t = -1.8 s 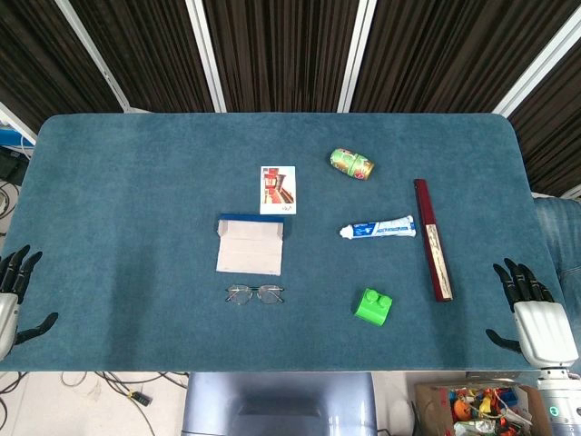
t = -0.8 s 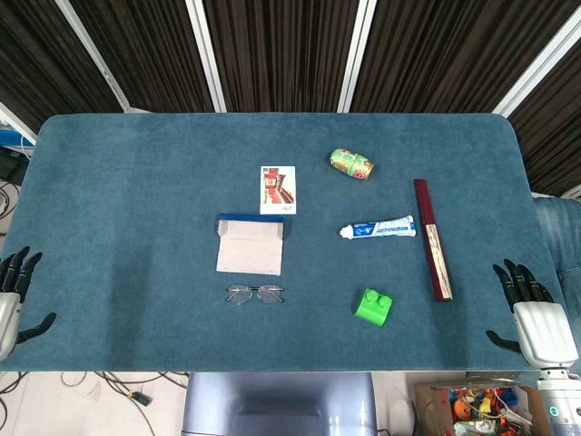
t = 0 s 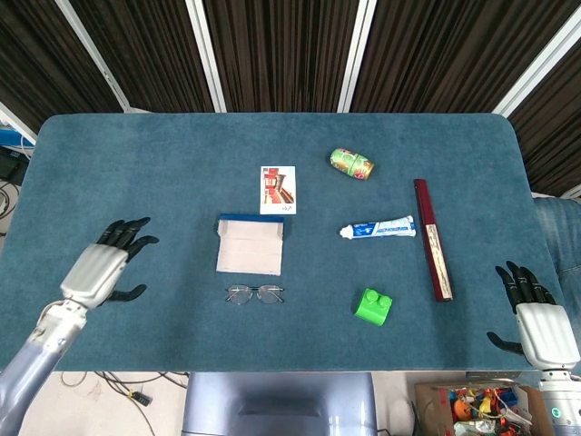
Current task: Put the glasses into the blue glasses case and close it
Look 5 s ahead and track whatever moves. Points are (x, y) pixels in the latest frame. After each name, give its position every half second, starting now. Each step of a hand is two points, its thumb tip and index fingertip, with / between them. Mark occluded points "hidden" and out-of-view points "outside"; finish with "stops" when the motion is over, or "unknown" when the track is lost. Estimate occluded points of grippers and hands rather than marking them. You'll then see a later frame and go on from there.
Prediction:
wire-frame glasses: (255, 294) (255, 294) (255, 294) (255, 294) (255, 294) (255, 294) (255, 294) (255, 293) (256, 291) (256, 283) (254, 272)
left robot hand: (145, 286)/(158, 241) (192, 269)/(200, 238) (223, 284)/(229, 259) (244, 293)/(249, 274) (249, 291)/(253, 278) (252, 290)/(254, 282) (254, 290)/(255, 286) (255, 290)/(257, 286) (256, 288)/(258, 285) (256, 281)/(257, 277) (254, 270)/(255, 265)

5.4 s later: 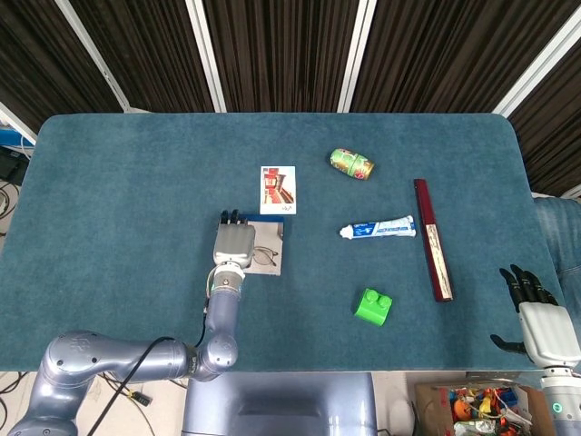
wire-frame glasses: (251, 253) (258, 248) (262, 245) (256, 237) (251, 233) (251, 236) stops
left robot hand: (248, 253)/(250, 247) (256, 247)/(257, 241) (259, 244)/(262, 239) (254, 236)/(257, 230) (249, 232)/(251, 227) (250, 235)/(251, 229) (249, 236)/(251, 230) (249, 239)/(252, 228) (250, 244)/(256, 218) (247, 254)/(252, 214) (244, 263)/(247, 222)

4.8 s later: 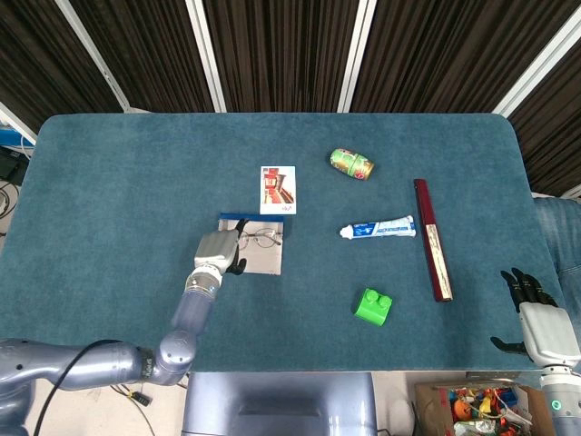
left robot hand: (244, 260)/(246, 219) (244, 268)/(249, 227) (244, 274)/(250, 234) (245, 275)/(251, 236) (244, 274)/(249, 233) (245, 269)/(249, 230) (245, 264)/(249, 225) (247, 261)/(251, 223) (251, 266)/(257, 227) (246, 273)/(257, 231) (242, 277)/(256, 236)

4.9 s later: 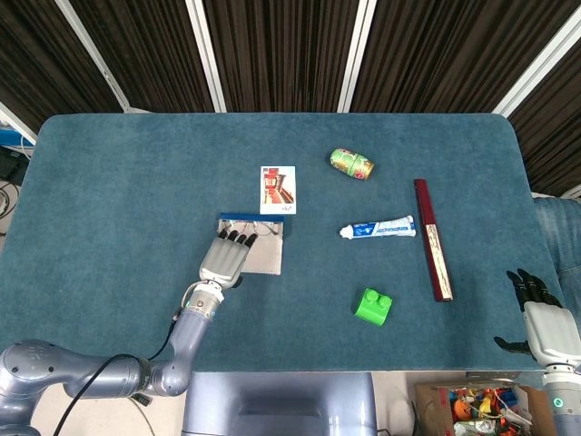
blue glasses case: (251, 243) (251, 243) (251, 243) (251, 243) (252, 237) (253, 231) (253, 225) (253, 225) (253, 225) (253, 225) (253, 236)
left robot hand: (241, 277)/(256, 235) (242, 279)/(257, 238) (243, 276)/(259, 235) (245, 272)/(261, 235) (245, 265)/(259, 236) (246, 254)/(257, 230) (249, 243)/(257, 220) (246, 245)/(255, 223) (244, 244)/(252, 224) (243, 245)/(250, 224) (239, 254)/(245, 232)

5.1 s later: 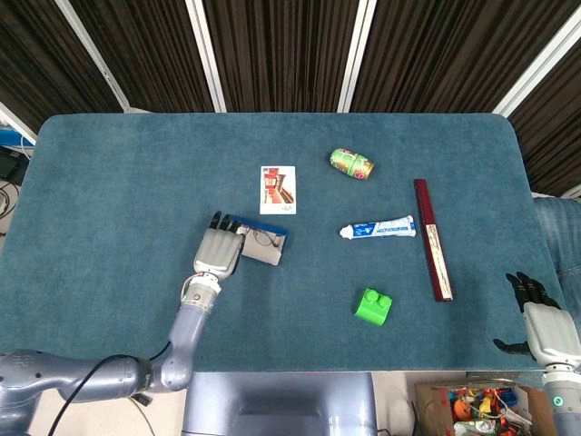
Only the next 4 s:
wire-frame glasses: (251, 234) (245, 245) hidden hidden hidden hidden hidden hidden hidden
left robot hand: (238, 256)/(244, 234) (231, 252)/(233, 217) (238, 249)/(246, 223) (242, 245)/(252, 223) (244, 241)/(254, 219) (245, 239)/(256, 216) (246, 239)/(261, 204) (237, 240)/(255, 195) (184, 252)/(194, 204)

